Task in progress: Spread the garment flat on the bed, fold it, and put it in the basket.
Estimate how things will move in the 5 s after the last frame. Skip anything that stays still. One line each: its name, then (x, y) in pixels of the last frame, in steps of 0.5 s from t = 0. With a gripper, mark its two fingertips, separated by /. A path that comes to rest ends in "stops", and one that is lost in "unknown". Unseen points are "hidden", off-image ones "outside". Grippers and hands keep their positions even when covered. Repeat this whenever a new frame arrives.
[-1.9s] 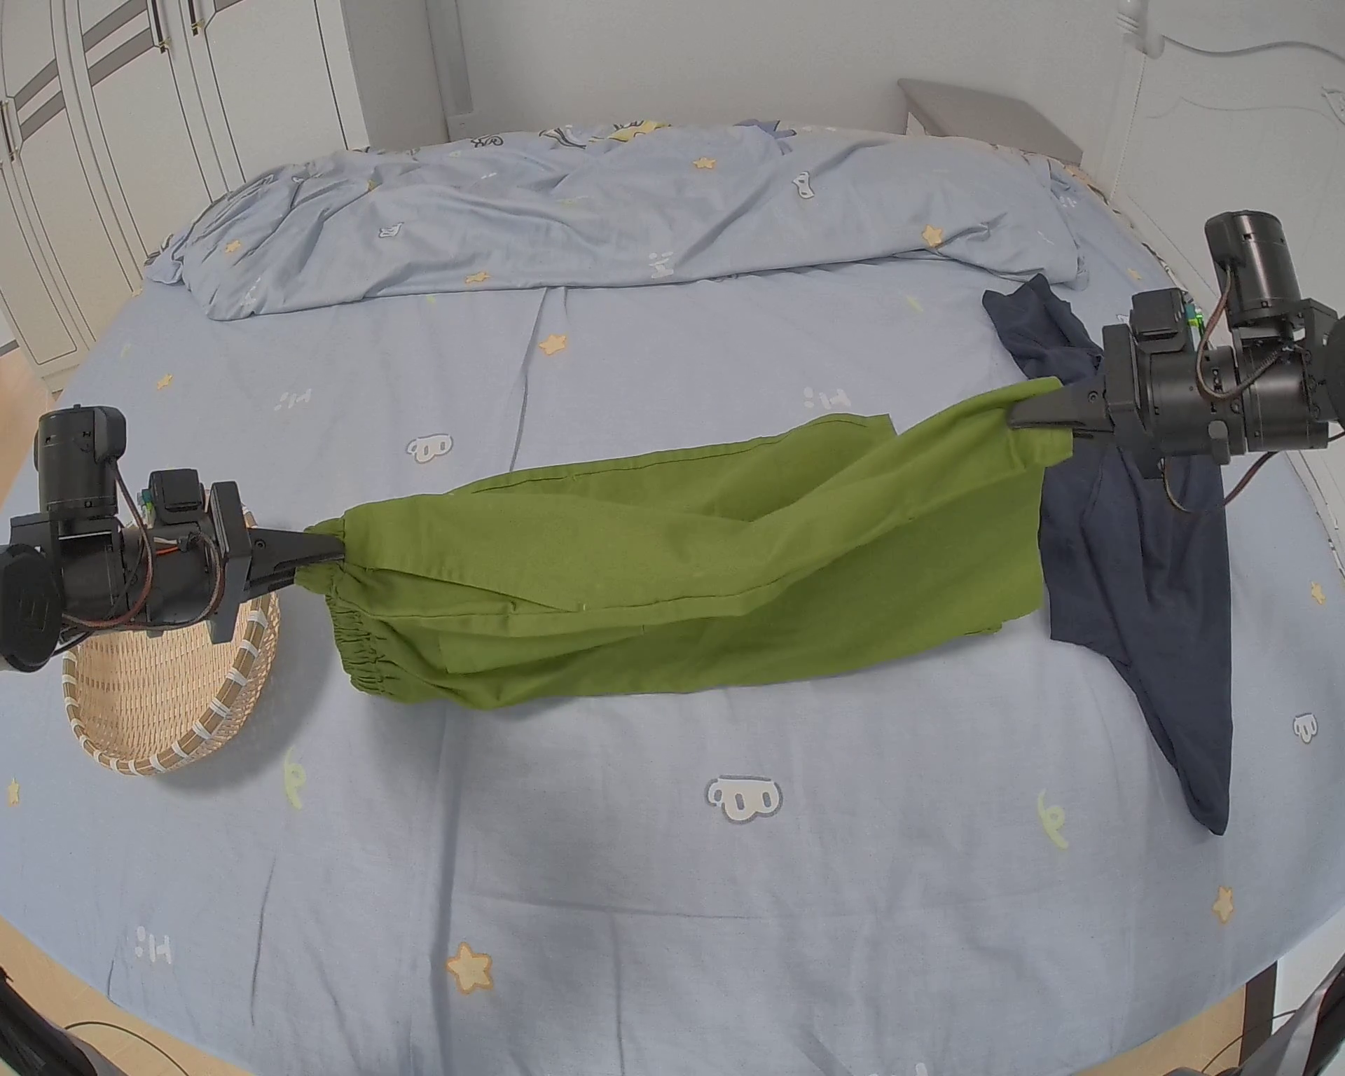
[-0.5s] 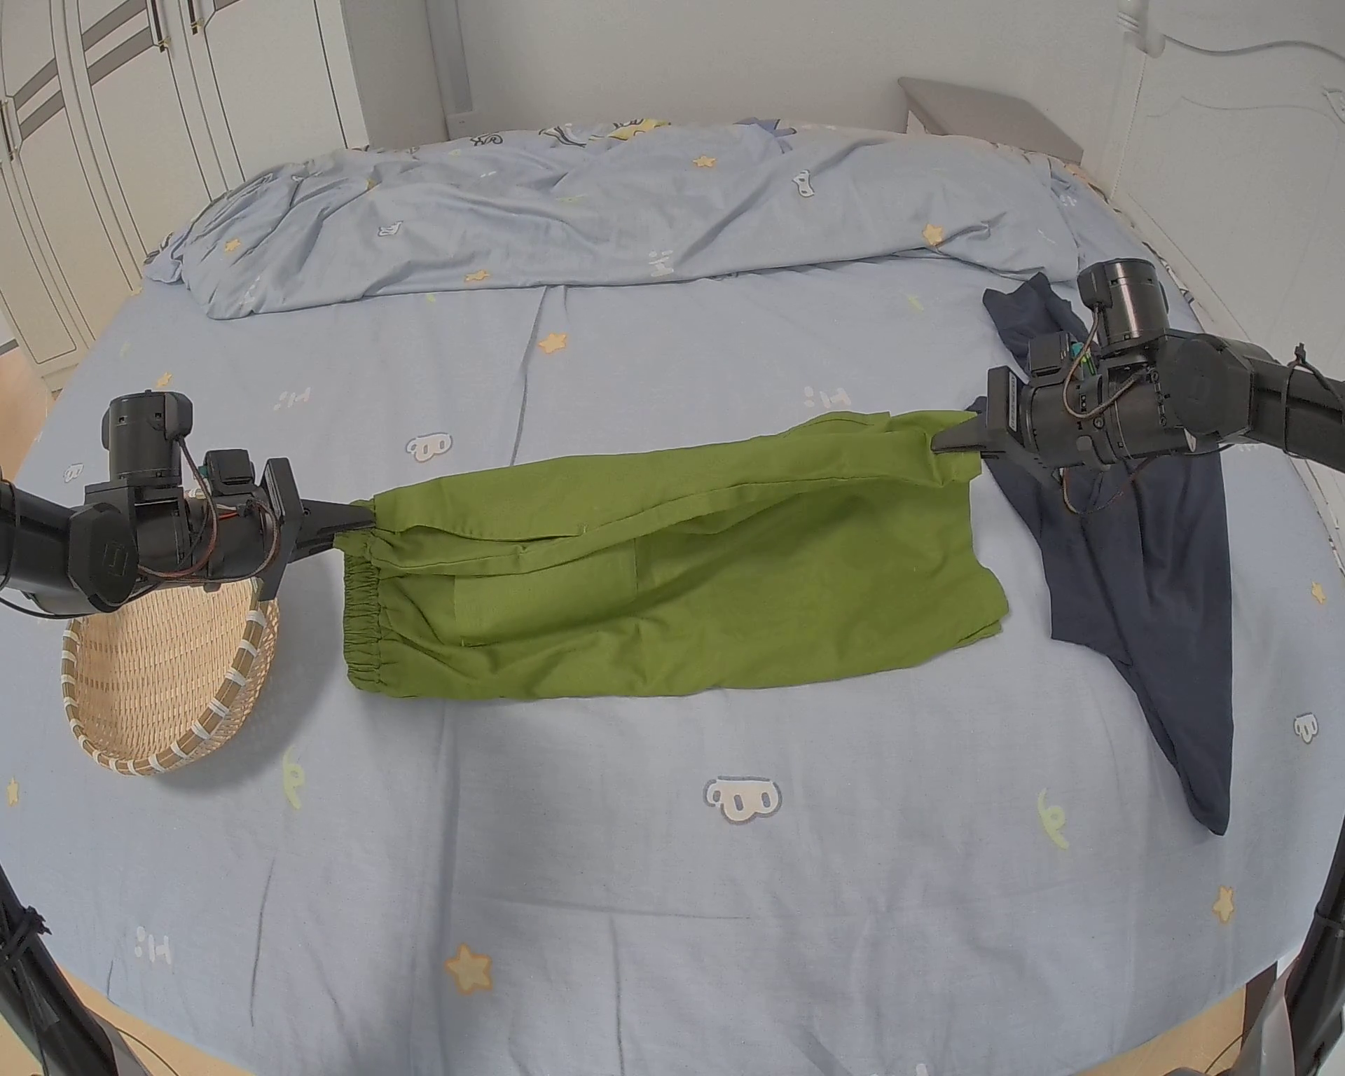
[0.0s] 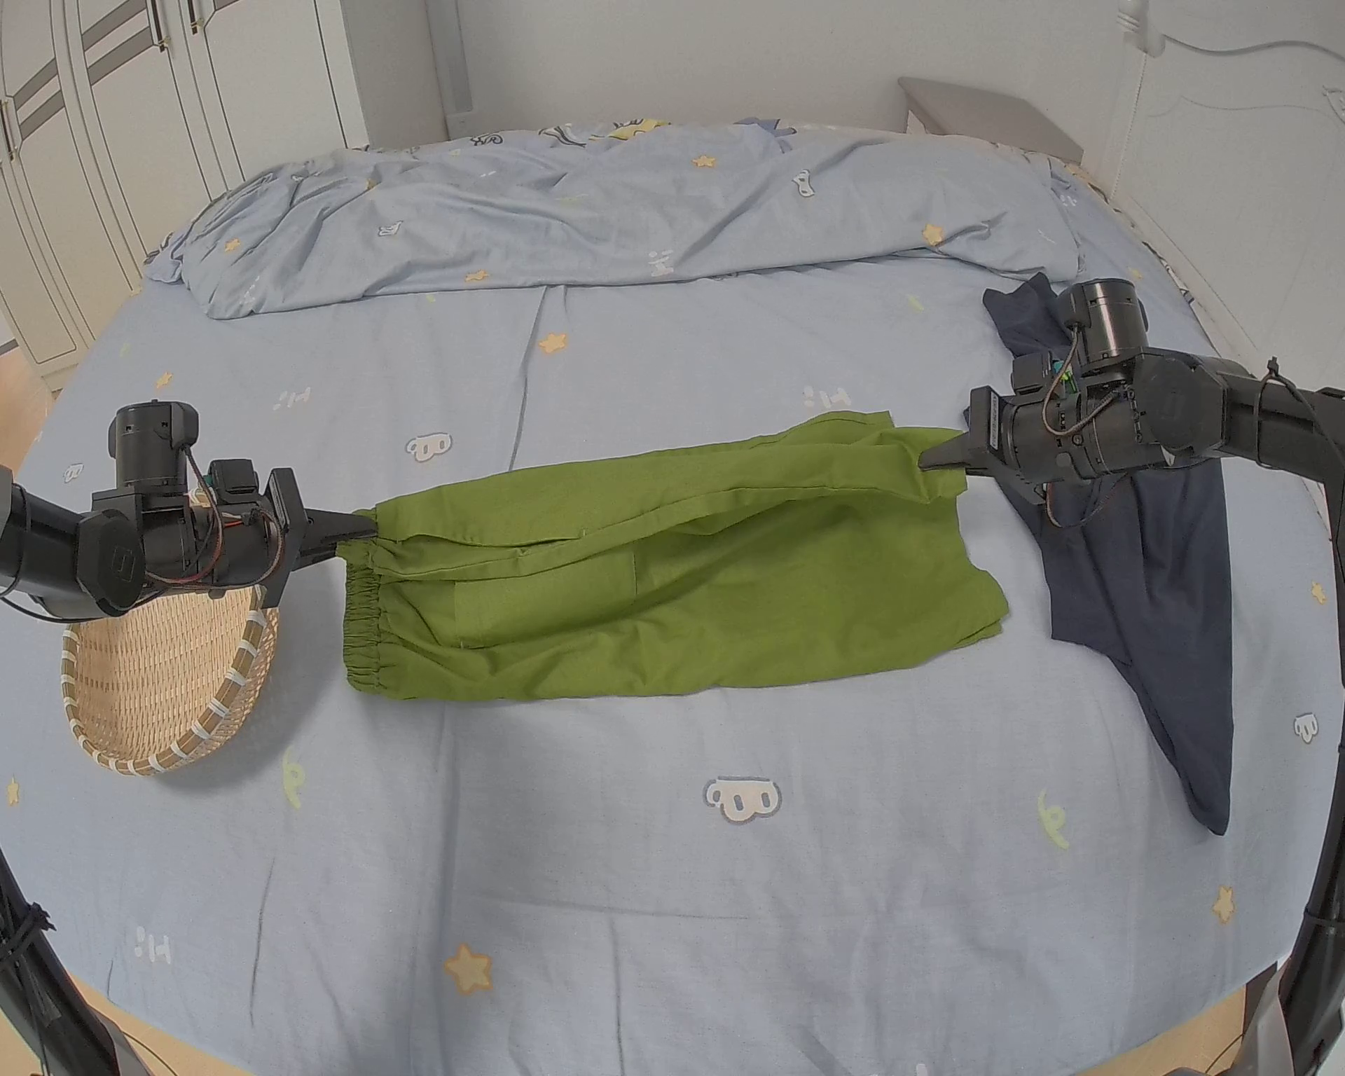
robot's left gripper: (361, 523)/(364, 516) (362, 528)/(366, 521) (351, 551)/(381, 498) (375, 533)/(414, 460) (343, 578)/(386, 518) (350, 606)/(394, 555) (365, 597)/(406, 543) (368, 604)/(409, 552) (391, 602)/(421, 562) (382, 564)/(388, 555) (360, 545)/(366, 535)
robot's right gripper: (915, 470)/(920, 473) (907, 480)/(911, 483) (871, 475)/(921, 503) (859, 476)/(924, 513) (874, 496)/(940, 535) (878, 494)/(947, 533) (878, 497)/(948, 536) (879, 496)/(949, 535) (876, 499)/(946, 538) (882, 494)/(952, 533) (902, 519)/(972, 558)

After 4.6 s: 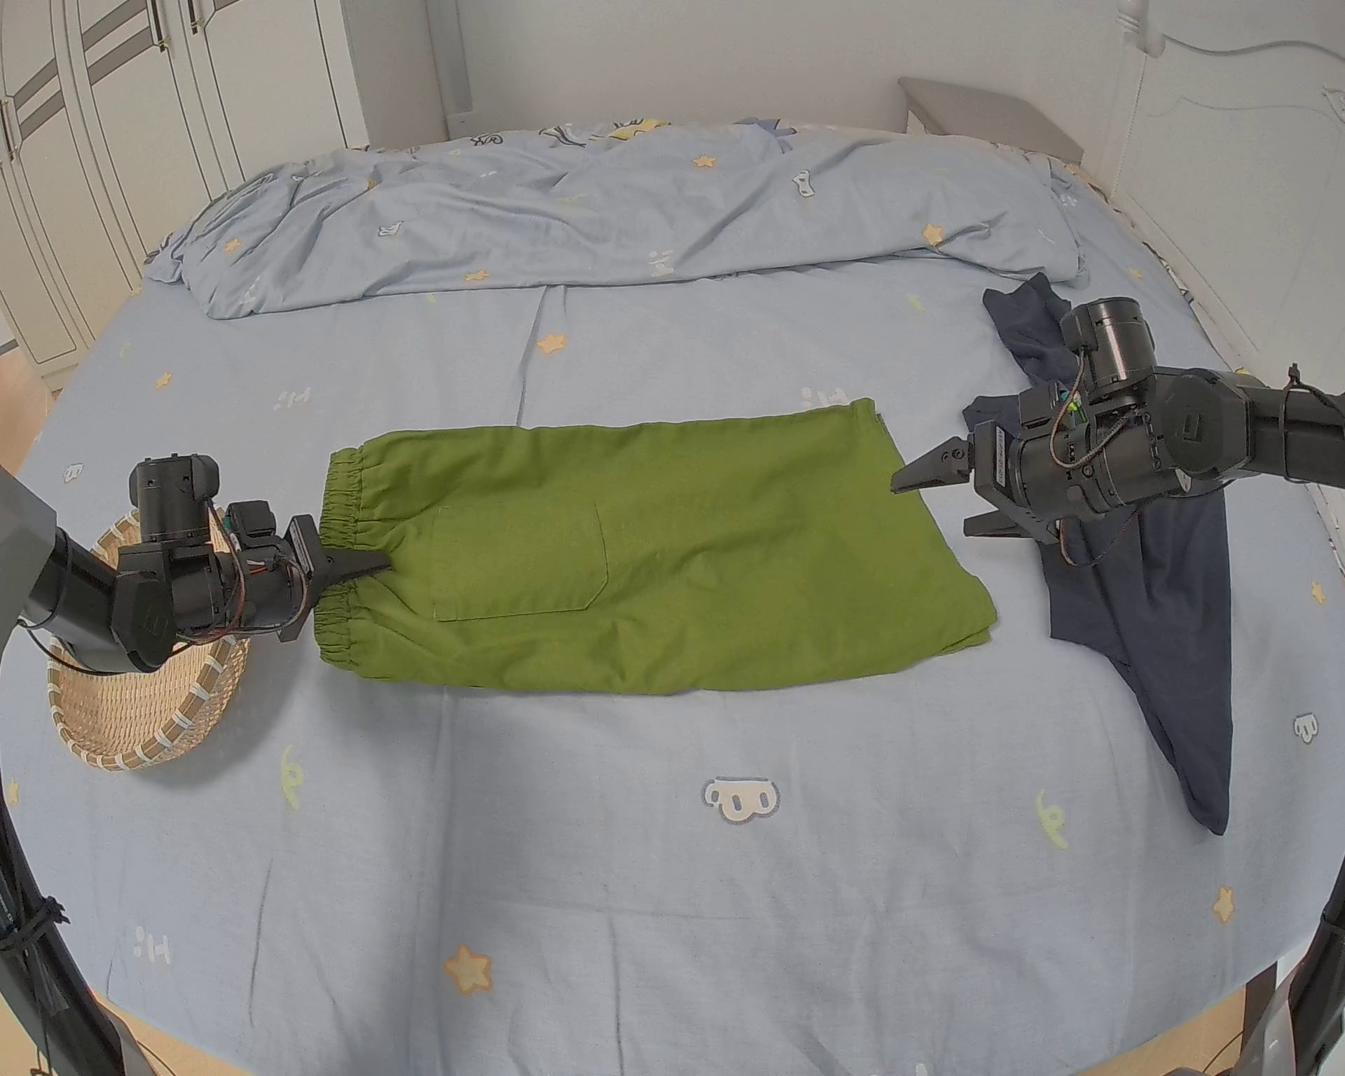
green shorts: (647, 553) (643, 553) (639, 553) (639, 553) (638, 552) (642, 599) (657, 757) (662, 862) (619, 873) (552, 857) (541, 852)
robot's left gripper: (372, 560)/(378, 550) (360, 544)/(365, 534) (362, 544)/(367, 534) (360, 542)/(366, 532) (359, 542)/(365, 533) (351, 584)/(357, 574) (334, 738)/(341, 732) (321, 850)/(329, 847) (313, 841)/(321, 838) (215, 772)/(224, 771) (210, 738)/(223, 739)
robot's right gripper: (888, 494)/(959, 533) (905, 531)/(973, 571) (904, 577)/(966, 619) (893, 601)/(947, 646) (943, 625)/(949, 630) (973, 650)/(979, 655) (1032, 847)/(1038, 849) (1060, 971)/(1065, 970) (1041, 958)/(1088, 948) (1055, 808)/(1110, 796) (1052, 811)/(1108, 796)

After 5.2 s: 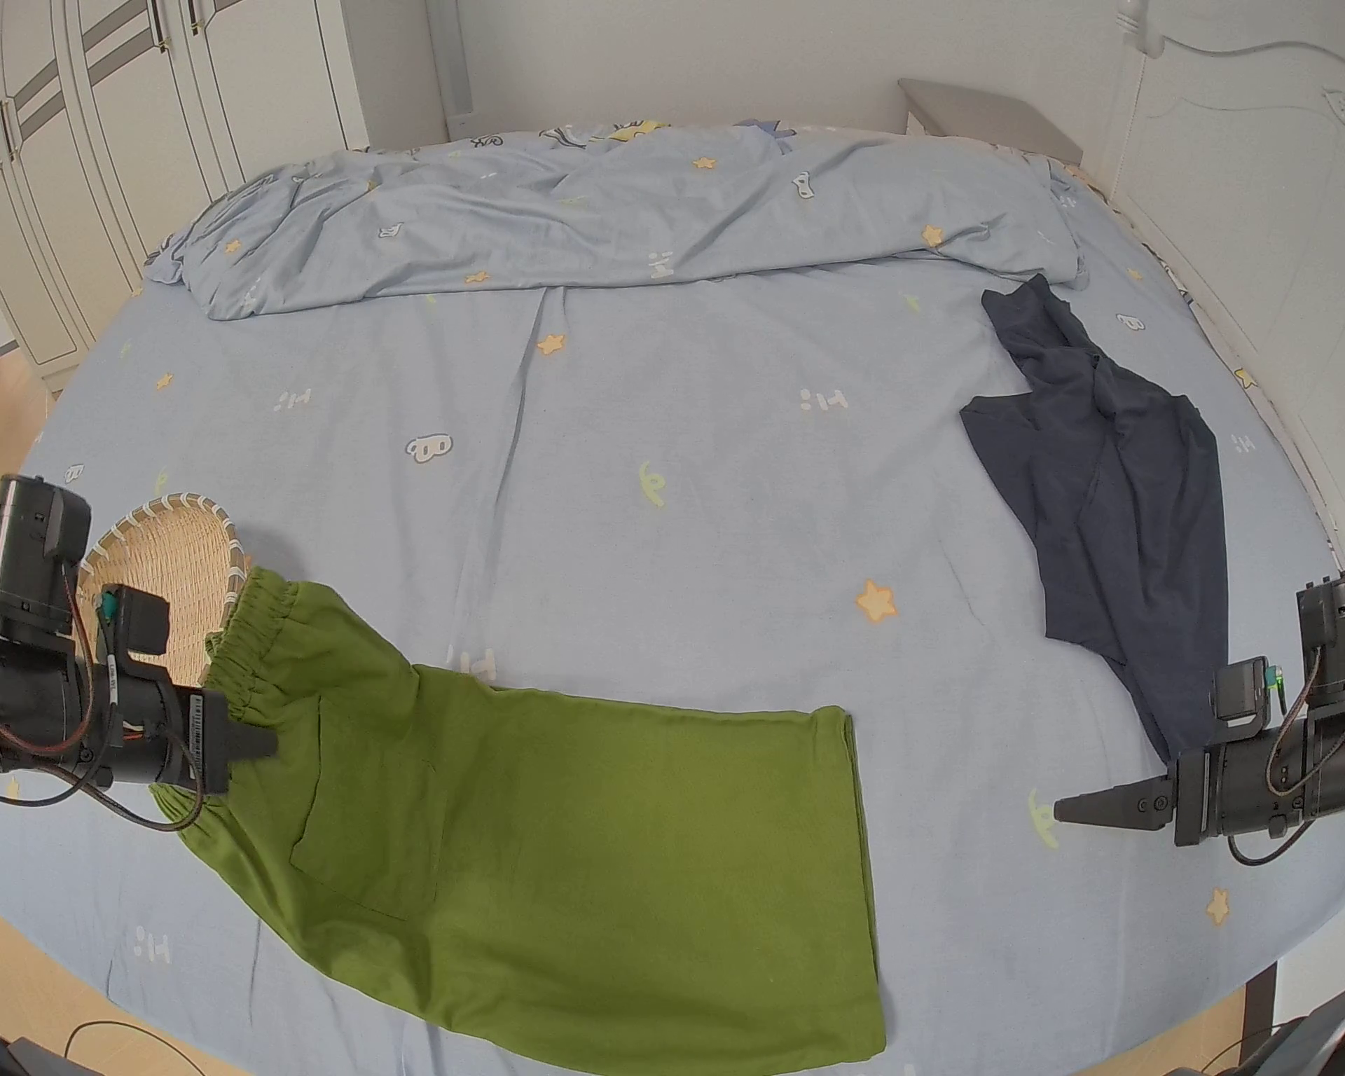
green shorts: (548, 849) (606, 854) (649, 863) (662, 876) (666, 883) (666, 883) (666, 883) (666, 883) (666, 883) (670, 883) (679, 886)
robot's left gripper: (252, 722)/(267, 725) (401, 746)/(423, 750) (575, 792)/(602, 790) (638, 828)/(673, 825) (611, 834)/(770, 801) (465, 828)/(553, 807) (442, 854)/(502, 837) (448, 873)/(510, 854) (475, 858)/(537, 843) (537, 858)/(596, 841) (581, 881)/(588, 879)

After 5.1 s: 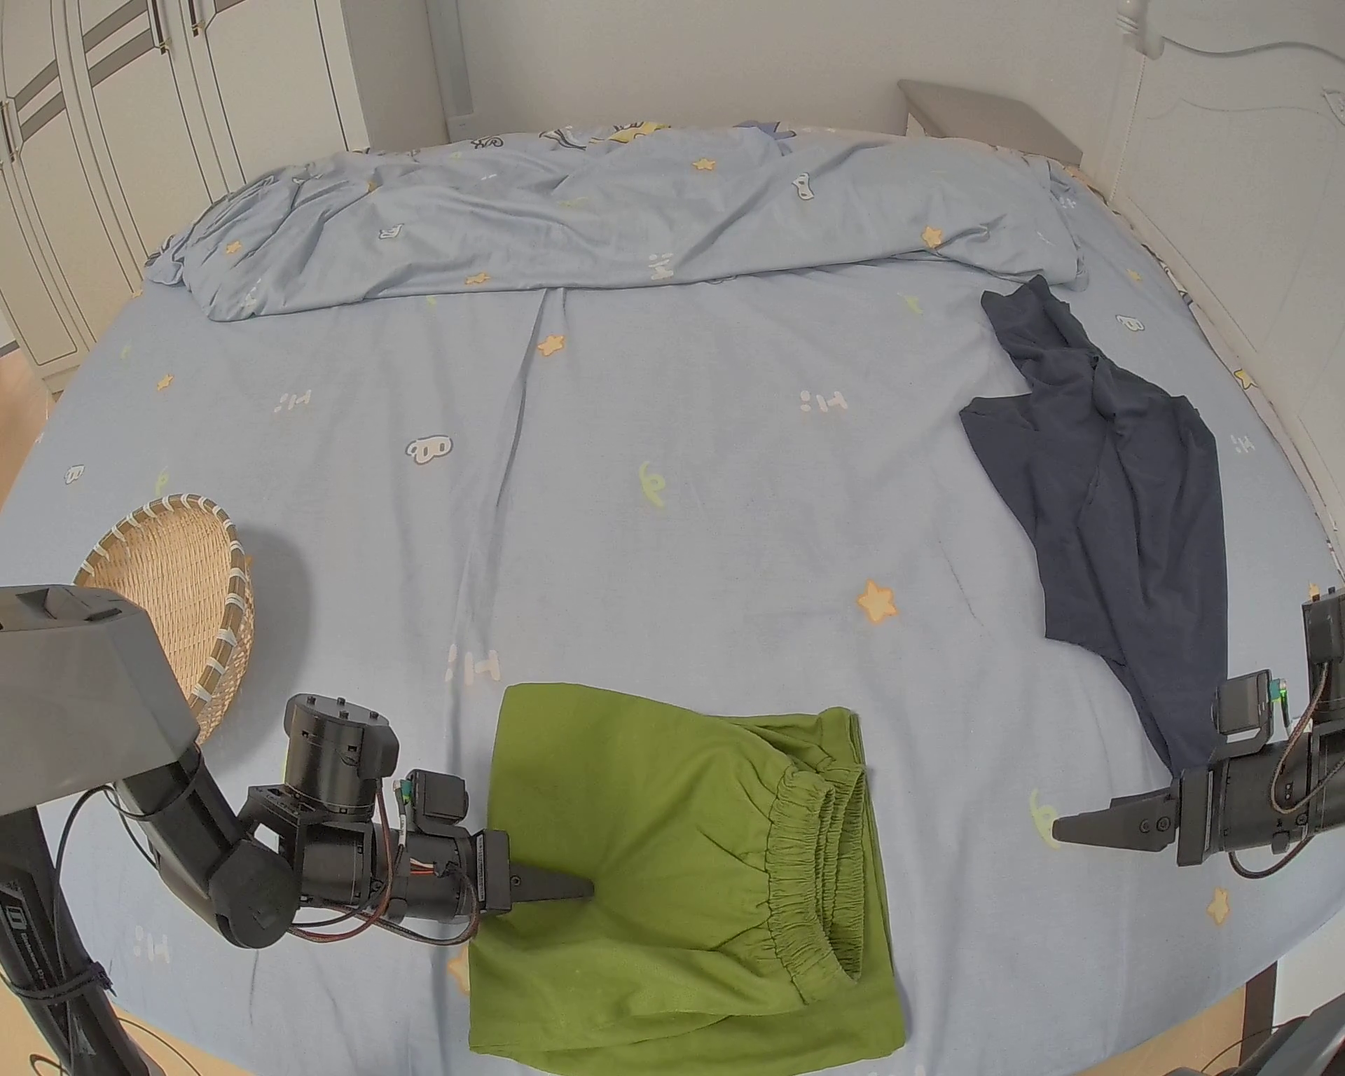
green shorts: (681, 887) (607, 862) (541, 820) (530, 799) (524, 786) (484, 715) (435, 663) (350, 689) (298, 702) stops
woven wicker basket: (151, 630) (151, 630) (163, 630) (217, 637) (293, 649) (321, 660) (343, 669) stops
robot's left gripper: (579, 877)/(585, 876) (515, 839)/(522, 836) (462, 786)/(469, 785) (459, 770)/(466, 768) (460, 778)/(467, 777) (499, 767)/(506, 773) (341, 537)/(346, 542) (227, 529)/(231, 529) (251, 694)/(256, 692) (240, 681)/(290, 654) (169, 611)/(221, 580)
robot's right gripper: (1049, 835)/(1104, 812) (1047, 840)/(1102, 816) (1045, 845)/(1101, 820) (1045, 845)/(1101, 820) (1044, 848)/(1100, 822) (1045, 849)/(1102, 822) (1037, 864)/(1098, 832) (1035, 869)/(1096, 835) stops

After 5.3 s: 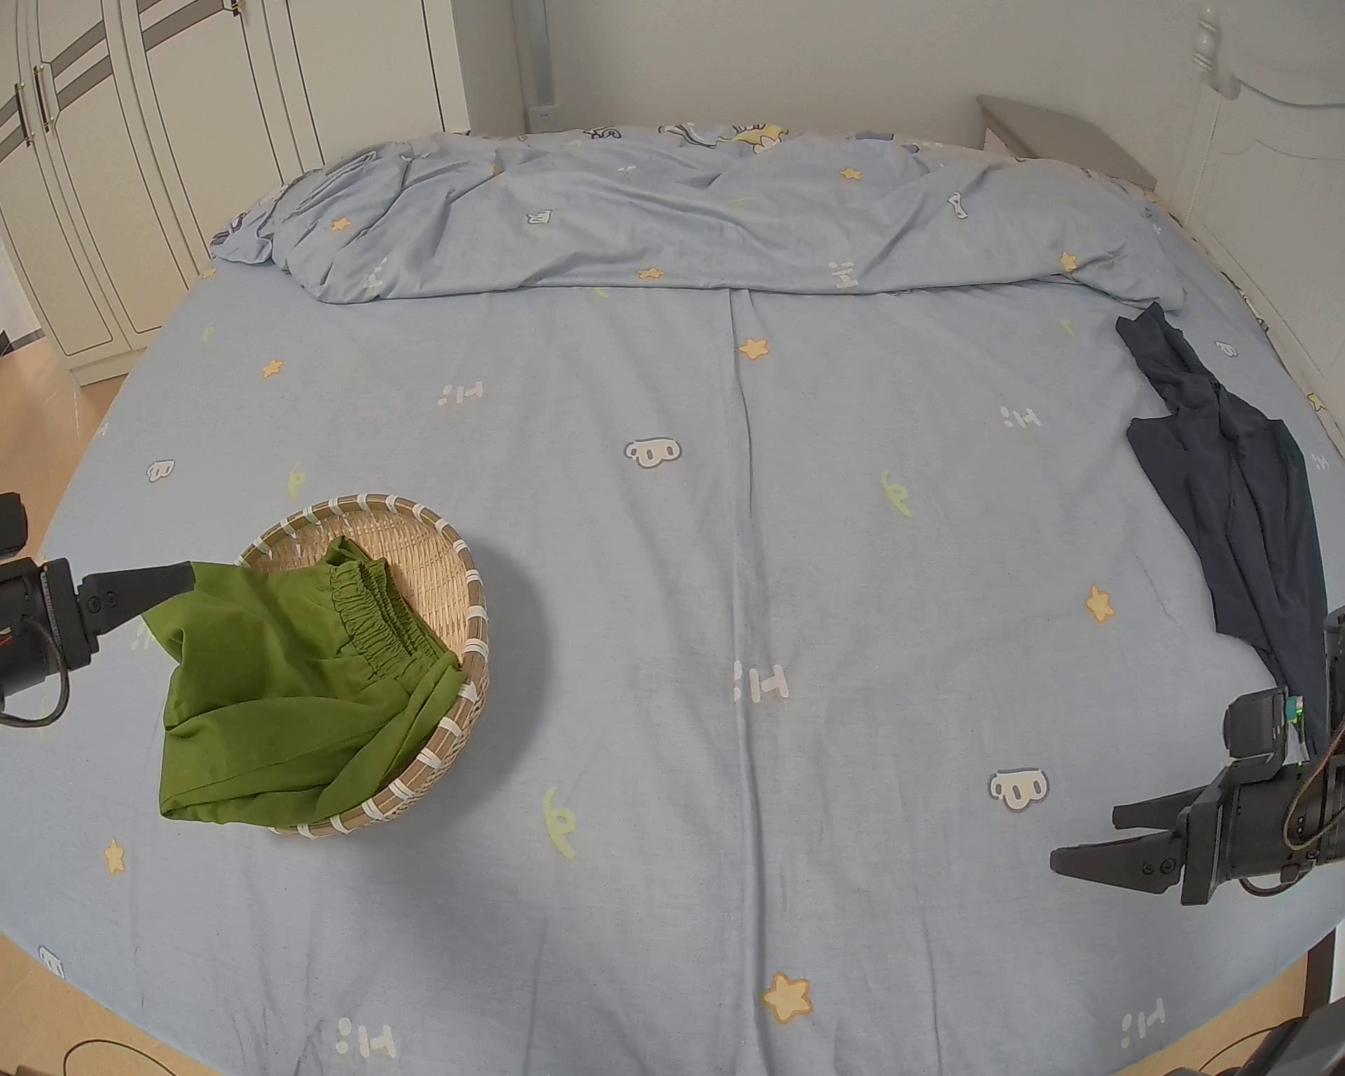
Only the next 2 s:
robot's left gripper: (125, 578)/(180, 560) (69, 696)/(114, 772) (129, 945)/(226, 1070) (38, 899)/(124, 927) (64, 902)/(162, 961)
robot's right gripper: (1047, 866)/(1107, 820) (1176, 884)/(1224, 801) (1228, 993)/(1286, 897) (1286, 894)/(1340, 854) (1279, 888)/(1342, 857)

